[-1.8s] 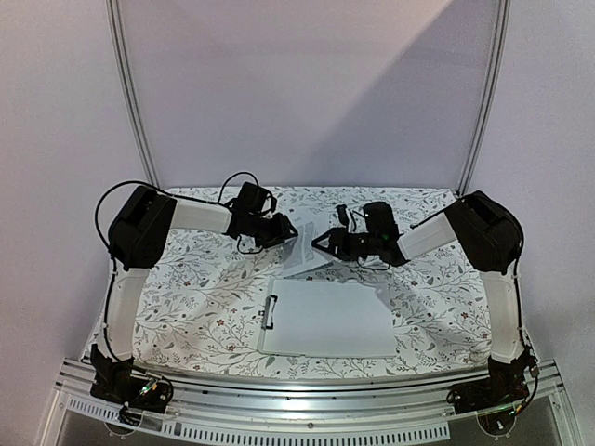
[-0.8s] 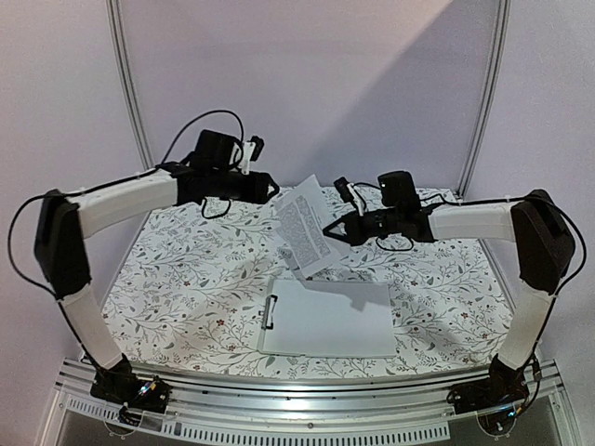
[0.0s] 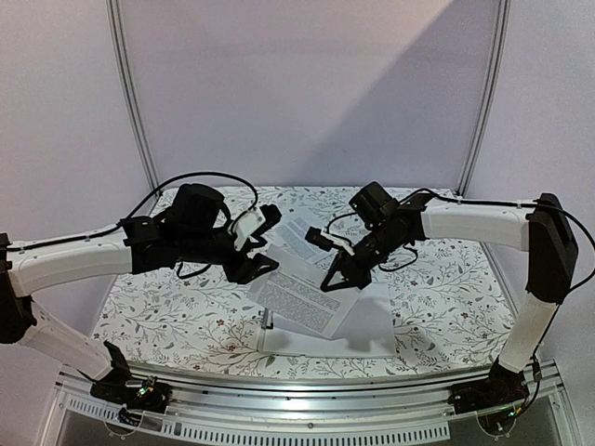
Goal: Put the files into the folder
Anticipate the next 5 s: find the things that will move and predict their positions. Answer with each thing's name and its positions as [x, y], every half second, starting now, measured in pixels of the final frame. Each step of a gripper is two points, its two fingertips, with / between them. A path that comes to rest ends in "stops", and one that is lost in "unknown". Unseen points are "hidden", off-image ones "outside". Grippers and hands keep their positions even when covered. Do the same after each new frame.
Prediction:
printed sheet with one text block: [304, 291] [309, 297] [313, 291] [314, 296] [316, 299] [315, 295] [312, 276] [312, 257] [312, 255] [320, 265] [334, 289]
robot's left gripper: [267, 245]/[278, 267] [282, 274]/[284, 279] [290, 273]/[290, 273] [290, 279]/[290, 279] [285, 261]/[290, 274] [288, 266]/[291, 275] [288, 267]/[288, 267] [283, 246]/[283, 246] [281, 244]/[281, 244] [272, 237]/[279, 242] [250, 278]/[266, 280]
robot's right gripper: [323, 289]/[323, 288] [326, 296]/[327, 295] [319, 289]/[321, 281] [306, 285]/[306, 283] [309, 291]/[309, 290] [309, 283]/[309, 283] [326, 277]/[330, 266] [338, 246]/[340, 241] [338, 246]/[339, 244] [340, 255]/[340, 255] [347, 279]/[347, 279]

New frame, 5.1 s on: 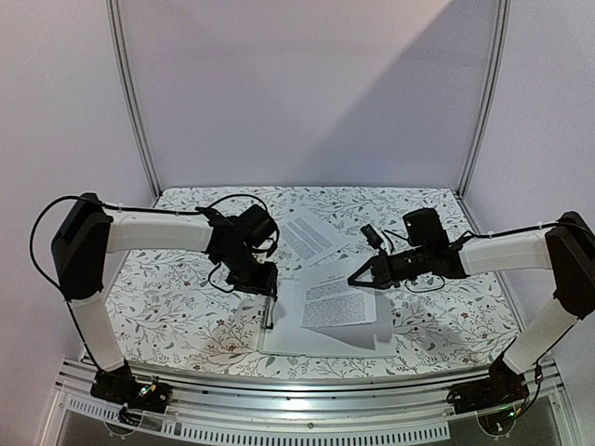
printed sheet with one text block: [337, 294] [340, 299] [341, 302] [342, 310] [336, 316] [327, 312] [328, 313] [331, 317] [332, 317] [330, 312] [330, 311]
pale folder with black clip: [328, 318] [328, 318] [327, 318] [326, 318] [328, 323] [343, 316] [344, 317] [345, 320] [346, 319] [346, 316] [347, 314]
robot's left gripper: [259, 292]/[276, 294] [258, 300]/[276, 302] [258, 311]/[273, 314] [261, 312]/[271, 314] [268, 314]/[275, 315] [279, 315]/[286, 314] stops
robot's right gripper: [350, 282]/[350, 282] [353, 287]/[353, 287] [355, 290]/[356, 290] [357, 296]/[357, 297] [351, 305]/[351, 305] [347, 300]/[347, 300] [348, 300]/[348, 300] [357, 315]/[357, 315] [356, 311]/[356, 311] [354, 307]/[355, 307] [349, 300]/[350, 300]

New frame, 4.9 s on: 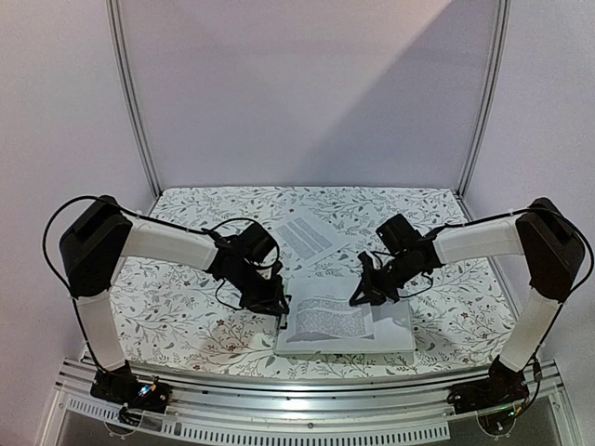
robot's left gripper: [280, 313]/[286, 312] [280, 313]/[287, 312] [280, 313]/[287, 312] [280, 313]/[287, 312] [280, 313]/[287, 312] [280, 313]/[287, 311] [281, 312]/[287, 311] [281, 312]/[287, 311] [282, 312]/[288, 310] [275, 307]/[297, 303] [255, 246]/[285, 248]
robot's right gripper: [351, 303]/[351, 303] [354, 302]/[355, 302] [355, 299]/[356, 299] [348, 294]/[348, 294] [344, 294]/[354, 296] [361, 280]/[380, 281] [400, 297]/[424, 298] [382, 304]/[407, 303] [385, 304]/[412, 302] [396, 289]/[424, 287] [384, 263]/[409, 261]

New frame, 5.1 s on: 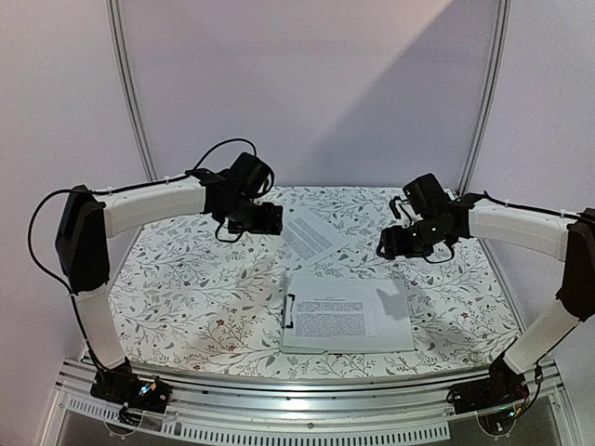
printed sheet with several paragraphs: [310, 236] [310, 236] [309, 236] [309, 235] [310, 235] [311, 226] [311, 218] [307, 220] [304, 220] [299, 254] [297, 270]
robot's left gripper: [250, 227]/[281, 228] [254, 220]/[280, 216] [263, 222]/[283, 217] [278, 229]/[292, 222] [287, 234]/[295, 224] [290, 218]/[295, 207] [296, 204]/[296, 204] [293, 203]/[293, 203] [298, 185]/[298, 185] [296, 257]/[296, 257] [297, 256]/[297, 256]
robot's right gripper: [378, 252]/[402, 251] [353, 245]/[376, 246] [338, 239]/[359, 242] [329, 237]/[348, 242] [327, 236]/[345, 241] [326, 236]/[344, 242] [325, 237]/[343, 242] [343, 248]/[361, 251] [357, 221]/[373, 204] [352, 261]/[363, 233] [340, 274]/[348, 248]

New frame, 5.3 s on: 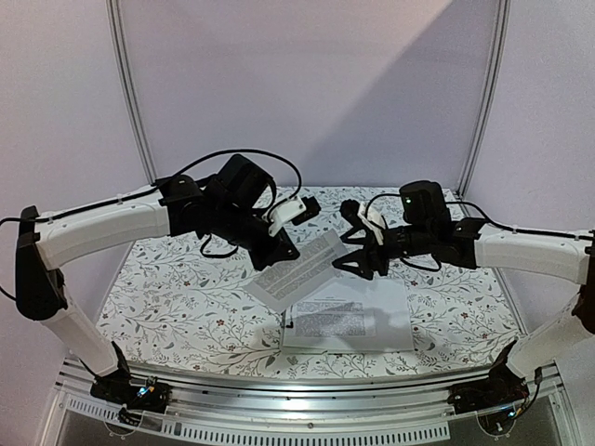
printed sheet with several paragraphs: [297, 270] [299, 266] [308, 258] [332, 262] [357, 266] [362, 266] [362, 268] [364, 275] stops
robot's left gripper: [298, 257]/[298, 257] [296, 251]/[296, 251] [280, 222]/[295, 238] [249, 271]/[271, 274] [270, 306]/[292, 307] [281, 311]/[295, 311] [284, 312]/[293, 312] [290, 314]/[294, 313] [286, 309]/[299, 309] [293, 311]/[305, 311] [292, 313]/[303, 315]
robot's right gripper: [333, 264]/[340, 241] [328, 264]/[330, 254] [337, 250]/[337, 250] [369, 243]/[369, 243] [373, 257]/[373, 257] [373, 255]/[373, 255] [373, 258]/[374, 258] [373, 271]/[373, 271] stops

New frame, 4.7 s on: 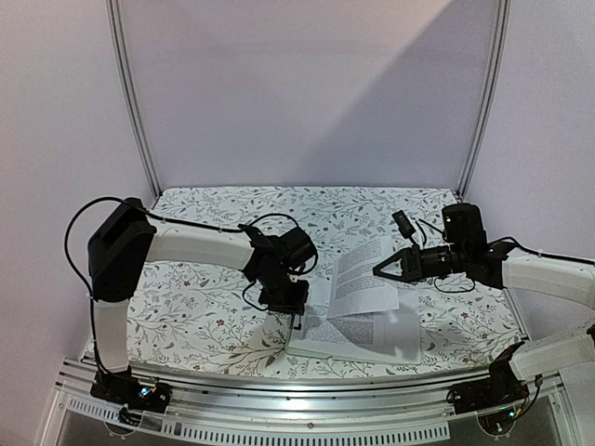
printed sheet with several paragraphs: [364, 280] [363, 282] [357, 289] [351, 296] [348, 302] [346, 307] [343, 307] [338, 305] [336, 308] [335, 313] [335, 314]
robot's right gripper: [375, 271]/[375, 271] [376, 272]/[376, 272] [379, 269]/[379, 269] [366, 288]/[366, 288] [368, 308]/[368, 308] [370, 304]/[371, 304] [365, 299]/[365, 300] [354, 295]/[355, 295] [349, 295]/[349, 295] [355, 311]/[356, 312] [356, 315]/[357, 315]

